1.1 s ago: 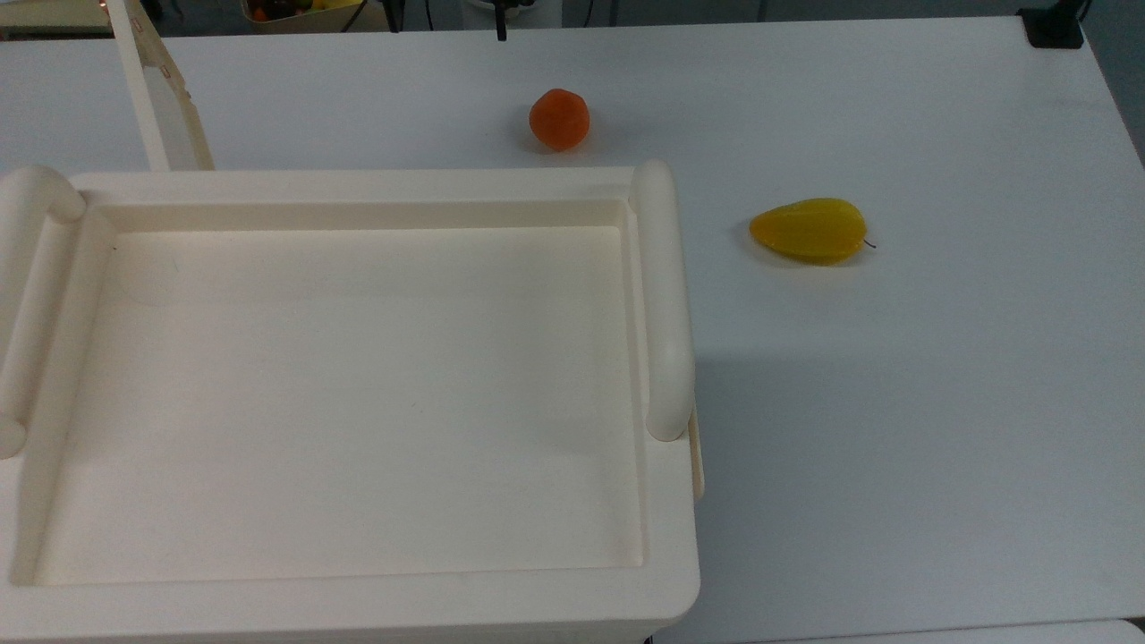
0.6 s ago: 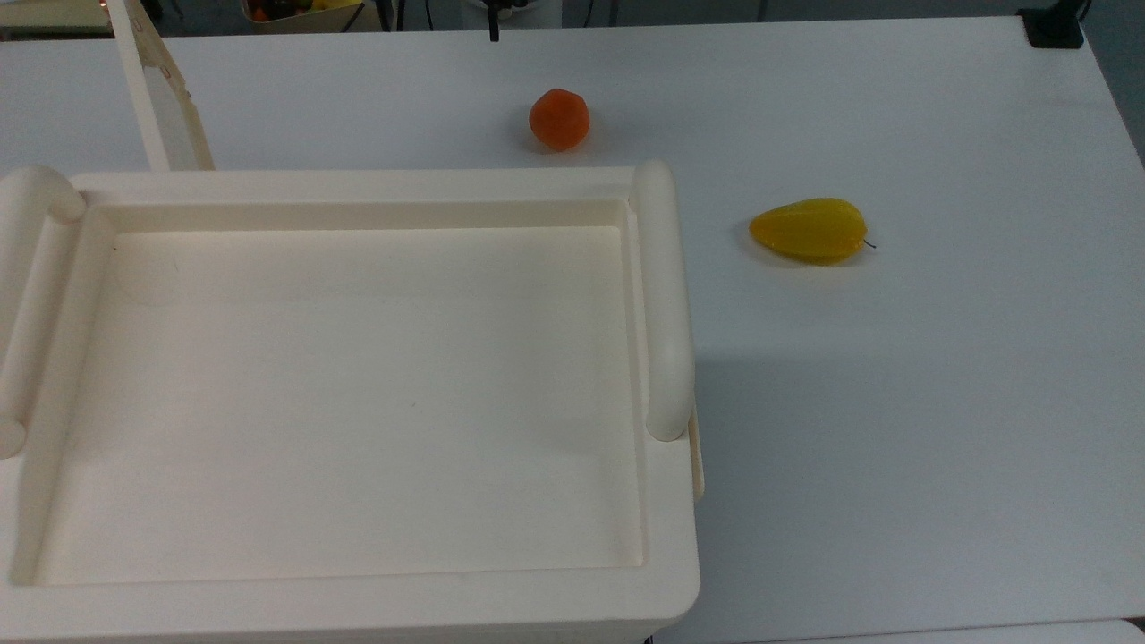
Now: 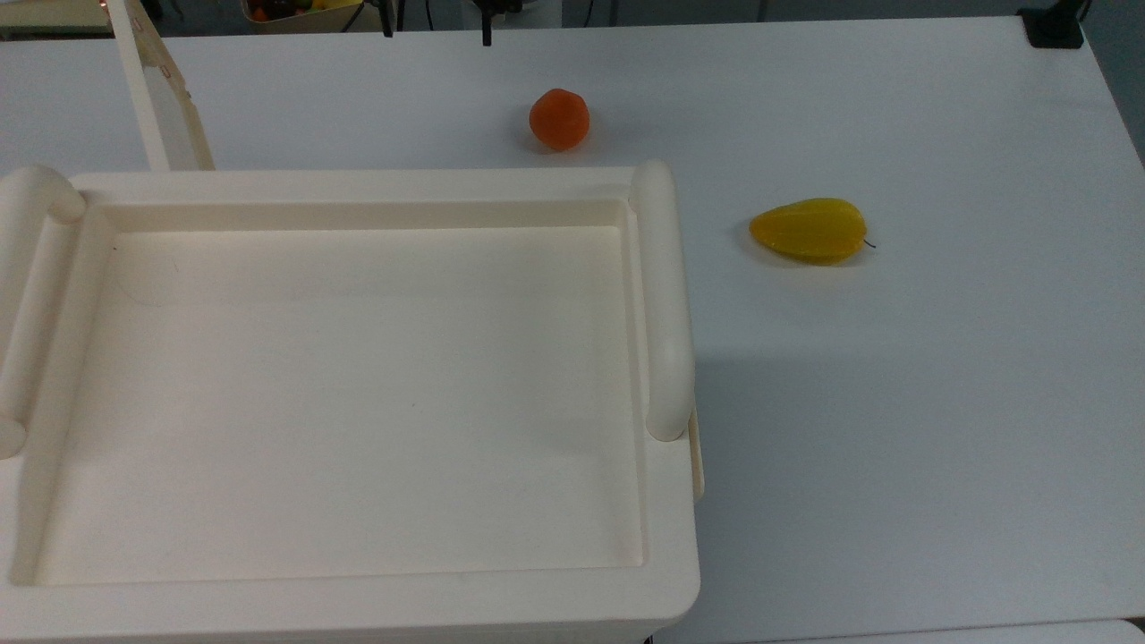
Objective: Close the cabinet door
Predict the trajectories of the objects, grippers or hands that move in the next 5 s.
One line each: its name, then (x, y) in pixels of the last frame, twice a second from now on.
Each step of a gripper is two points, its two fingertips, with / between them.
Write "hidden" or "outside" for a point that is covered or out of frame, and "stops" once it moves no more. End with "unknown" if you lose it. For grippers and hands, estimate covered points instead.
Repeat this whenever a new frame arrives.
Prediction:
cream cabinet door: (172, 129) (172, 129) (172, 129) (172, 129) (172, 129) (174, 129) (211, 132) (306, 143) hidden hidden hidden
gripper: (394, 47)/(489, 54) (438, 60)/(444, 60) (420, 53)/(421, 53) outside outside (24, 26)/(25, 27) (99, 63)/(100, 63) (289, 134)/(290, 134) (385, 251)/(386, 251) (390, 255)/(392, 256) (444, 200)/(445, 200)

